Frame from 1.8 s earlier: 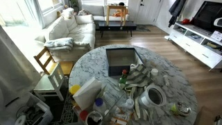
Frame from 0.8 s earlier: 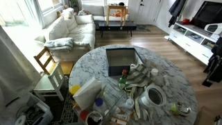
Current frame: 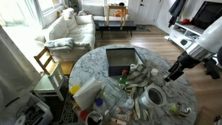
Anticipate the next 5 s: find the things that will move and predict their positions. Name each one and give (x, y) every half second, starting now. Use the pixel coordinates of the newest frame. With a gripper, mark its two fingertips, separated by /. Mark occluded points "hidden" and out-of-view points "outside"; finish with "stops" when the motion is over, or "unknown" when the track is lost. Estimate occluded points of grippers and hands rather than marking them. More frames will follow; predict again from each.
metal pot: (152, 97) (152, 97) (152, 97) (152, 97) (152, 97) (152, 97) (153, 96) (152, 96) (153, 94) (153, 85) (157, 79)
translucent plastic container: (152, 97) (152, 97) (152, 97) (152, 97) (152, 97) (152, 97) (152, 96) (152, 97) (152, 95) (153, 85) (157, 79)
gripper: (169, 72)/(166, 80) (167, 73)/(164, 81) (166, 76)/(164, 85) (162, 81)/(161, 87) (160, 83)/(159, 89) (160, 84)/(159, 90) (158, 88)/(158, 89) (157, 86)/(156, 88) (157, 86)/(156, 87) (157, 77)/(157, 77) (162, 69)/(162, 69)

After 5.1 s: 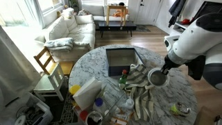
metal pot: (158, 78) (157, 82) (157, 83) (156, 84) (155, 83) (154, 80) (154, 78) (153, 77) (152, 74) (152, 71) (148, 75)
translucent plastic container: (158, 78) (157, 82) (157, 83) (156, 84) (155, 82) (154, 80) (154, 78) (153, 77) (152, 74) (152, 70) (148, 75)
gripper: (163, 69)/(162, 70) (161, 73)/(160, 74) (160, 74)/(160, 75) (159, 76)/(158, 77) (157, 77)/(157, 78) (155, 79)/(155, 79) (156, 79)/(156, 80) (155, 79)/(155, 80) (153, 75)/(153, 76) (153, 71)/(153, 72) (150, 74)/(150, 74)

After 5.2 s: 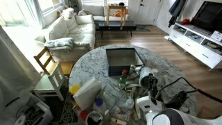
metal pot: (146, 78) (147, 87) stops
translucent plastic container: (146, 77) (147, 86) stops
gripper: (149, 74)/(149, 75) (149, 75)/(149, 75) (149, 66)/(147, 73) (154, 61)/(149, 73) (151, 70)/(147, 84) (150, 82)/(150, 97) (153, 89)/(155, 103) (153, 96)/(153, 102) (152, 95)/(153, 102) (151, 96)/(151, 98) (150, 94)/(150, 98)

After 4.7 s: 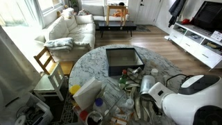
gripper: (151, 94)/(151, 100) (150, 94)/(150, 98) (150, 89)/(150, 99) (149, 93)/(149, 94) (150, 90)/(150, 90) (149, 80)/(149, 80) (148, 74)/(148, 74) (145, 74)/(144, 78) (145, 88)/(145, 100) (146, 96)/(147, 102) (147, 93)/(148, 100)

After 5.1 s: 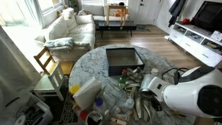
metal pot: (148, 86) (148, 86) (148, 86) (148, 86) (148, 83) (148, 80) (148, 78) (149, 78) (153, 75) (158, 72) (160, 69)
translucent plastic container: (148, 86) (148, 86) (148, 86) (148, 85) (148, 83) (149, 80) (150, 80) (152, 82) (156, 82) (160, 82) (162, 81)
gripper: (147, 92)/(148, 99) (146, 91)/(147, 96) (145, 89)/(146, 94) (144, 90)/(145, 91) (142, 81)/(142, 82) (147, 74)/(147, 74) (149, 71)/(149, 72) (150, 70)/(150, 70) (154, 67)/(154, 67) (161, 63)/(161, 64) (163, 61)/(162, 61)

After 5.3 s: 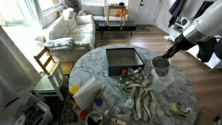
metal pot: (161, 66) (166, 66) (166, 75) (166, 85) (166, 95) (162, 110) (167, 122) (173, 124) stops
translucent plastic container: (162, 81) (172, 88) (176, 90) (180, 92) (182, 93) stops
gripper: (164, 57)/(163, 57) (168, 56)/(168, 56) (168, 64)/(167, 65) (162, 76)/(162, 77) (161, 84)/(161, 85) (153, 100)/(154, 101) (159, 119)/(160, 120) (163, 124)/outside (154, 111)/(163, 116) (150, 102)/(167, 113) (152, 84)/(166, 95)

